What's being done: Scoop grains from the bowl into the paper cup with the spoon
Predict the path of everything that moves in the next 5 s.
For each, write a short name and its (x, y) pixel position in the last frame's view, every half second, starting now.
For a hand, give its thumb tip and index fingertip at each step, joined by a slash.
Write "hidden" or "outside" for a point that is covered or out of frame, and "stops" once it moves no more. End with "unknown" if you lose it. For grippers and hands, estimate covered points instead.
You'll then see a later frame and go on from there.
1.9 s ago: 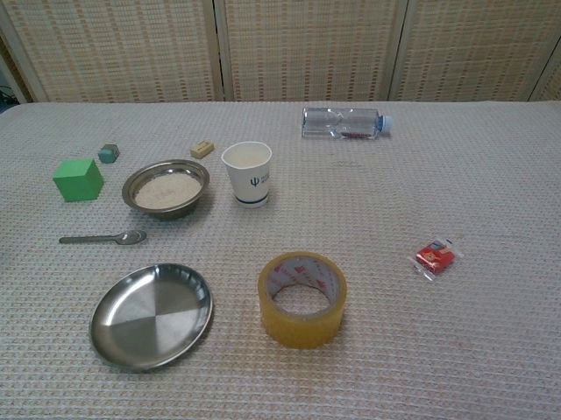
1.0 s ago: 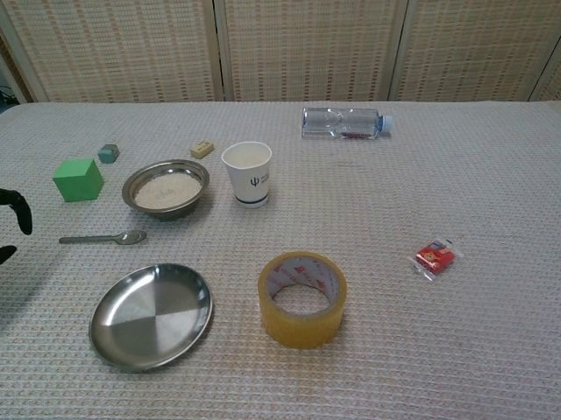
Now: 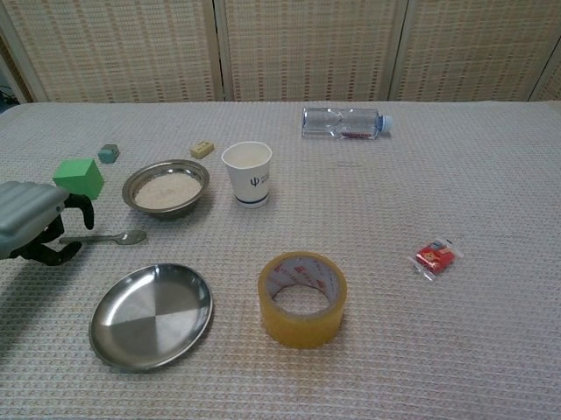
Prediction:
clear plastic spoon: (103, 238) (103, 238) (99, 242) (92, 234) (78, 199) (100, 169) (126, 163) (136, 165) (141, 176) (142, 183) (142, 190)
left robot hand: (80, 244)/(90, 228) (89, 248)/(93, 235) (89, 247)/(89, 239) (81, 239)/(82, 230) (66, 204)/(66, 194) (79, 170)/(80, 160) (105, 164)/(108, 155) (117, 164)/(121, 155) (122, 175)/(126, 166) (123, 183)/(127, 174) (122, 189)/(126, 181)

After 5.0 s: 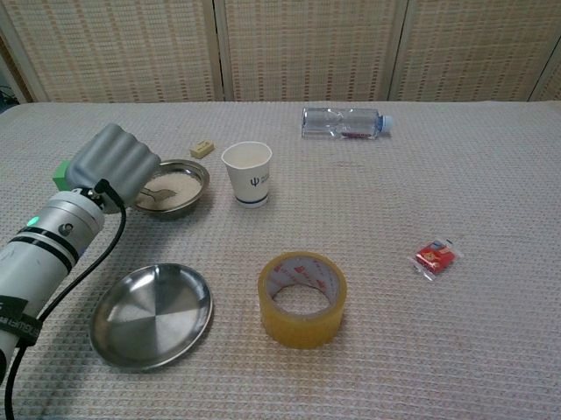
clear plastic spoon: (142, 190) (139, 180) (133, 175) (129, 178) (135, 162) (170, 147) (191, 145) (211, 140) (225, 130) (223, 124) (225, 129)
left robot hand: (122, 189)/(126, 181) (117, 180)/(120, 171) (111, 174)/(114, 165) (110, 179)/(111, 170) (121, 166)/(121, 158) (157, 152)/(156, 144) (177, 148)/(177, 140) (193, 142)/(194, 132) (204, 129)/(209, 121) (206, 122)/(211, 113) (208, 125)/(213, 116)

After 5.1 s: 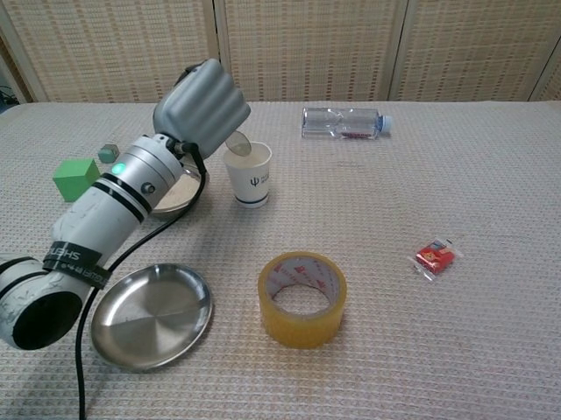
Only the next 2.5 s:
clear plastic spoon: (225, 130) (212, 134) (160, 198) (143, 309) (154, 311) (156, 311)
left robot hand: (209, 126)/(214, 117) (190, 134)/(195, 124) (140, 198)/(144, 189) (122, 309)/(127, 299) (119, 315)/(162, 270) (47, 222)/(63, 201)

